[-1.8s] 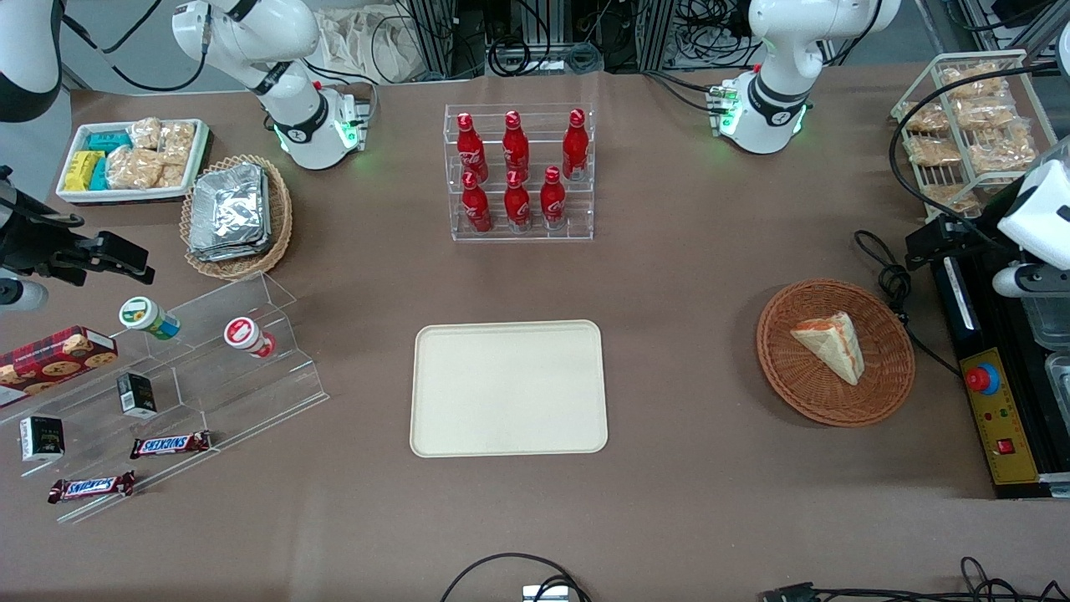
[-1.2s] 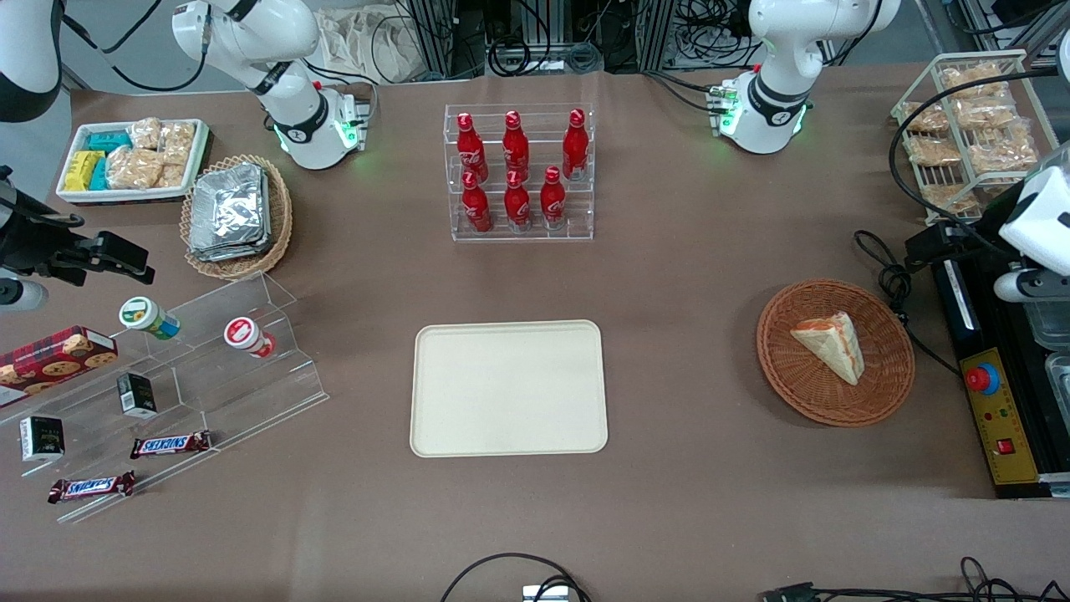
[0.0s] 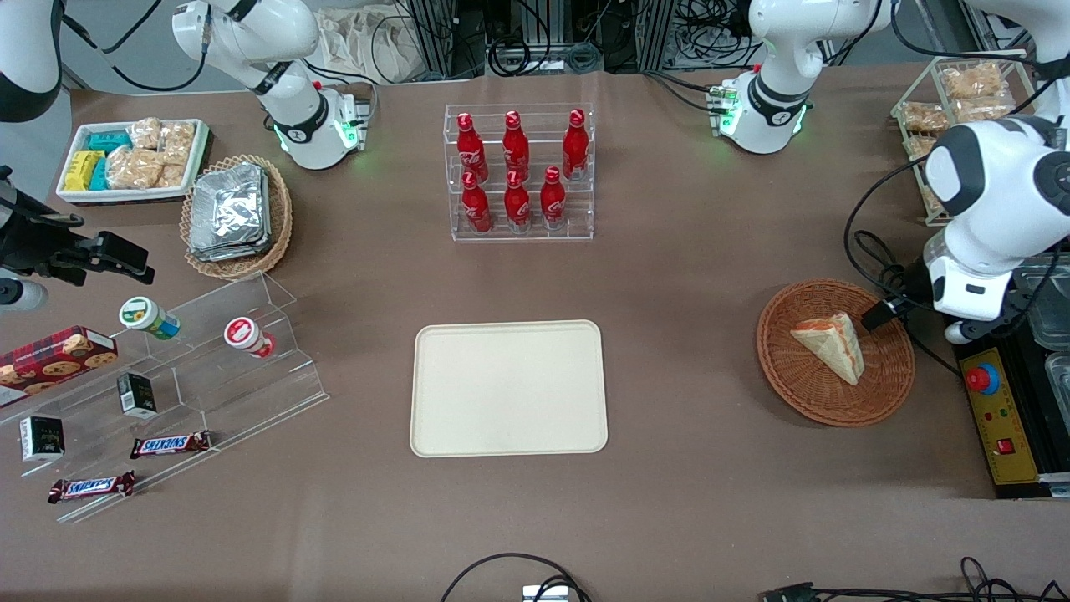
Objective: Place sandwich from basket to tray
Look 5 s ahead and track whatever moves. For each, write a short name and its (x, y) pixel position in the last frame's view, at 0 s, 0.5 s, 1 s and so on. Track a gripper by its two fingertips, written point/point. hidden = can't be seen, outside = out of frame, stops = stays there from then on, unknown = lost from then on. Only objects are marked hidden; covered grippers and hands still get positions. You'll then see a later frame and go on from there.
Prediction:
triangular sandwich: (833, 344) (833, 344) (833, 344) (833, 344) (833, 346) (838, 347) (841, 348) (815, 354) (743, 362) (671, 369) (612, 382)
gripper: (867, 325)/(907, 301) (848, 331)/(883, 304) (834, 340)/(867, 312) (819, 347)/(850, 320) (816, 346)/(840, 324) (825, 339)/(838, 330) (845, 329)/(856, 326) (814, 331)/(825, 332) (756, 328)/(767, 328) (671, 331)/(682, 332) (606, 355)/(616, 356)

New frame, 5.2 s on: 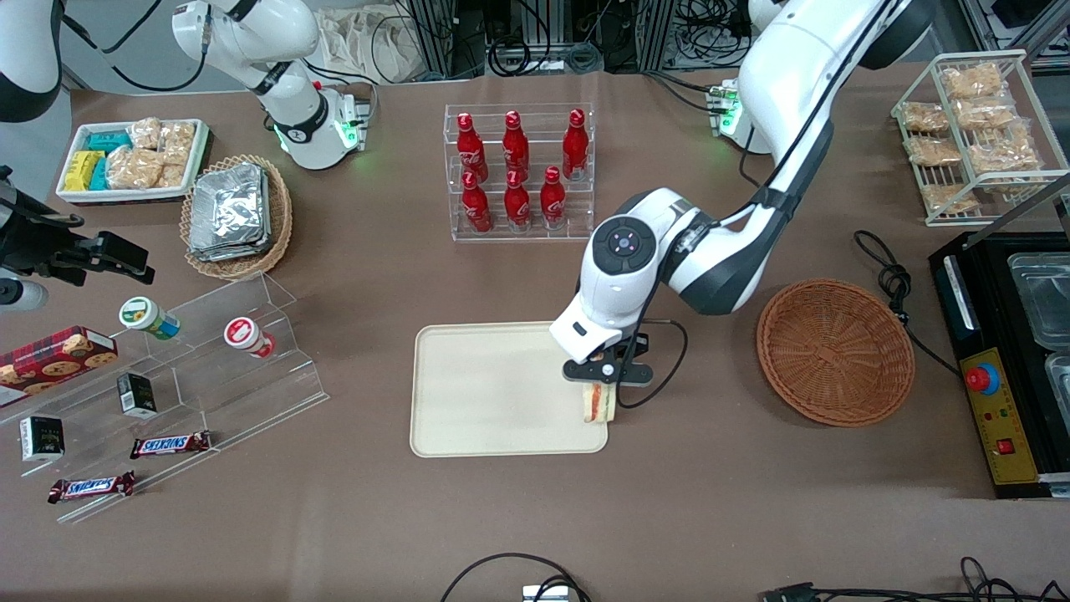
triangular sandwich: (599, 388) (581, 385) (569, 377) stops
gripper: (597, 361)/(607, 361) (577, 363)/(586, 364) (567, 357)/(575, 358) (564, 357)/(576, 357) (550, 357)/(584, 358) (541, 373)/(587, 367) (589, 385)/(639, 372) (664, 379)/(718, 357) (766, 356)/(829, 335) (825, 321)/(894, 304) (888, 290)/(961, 281)

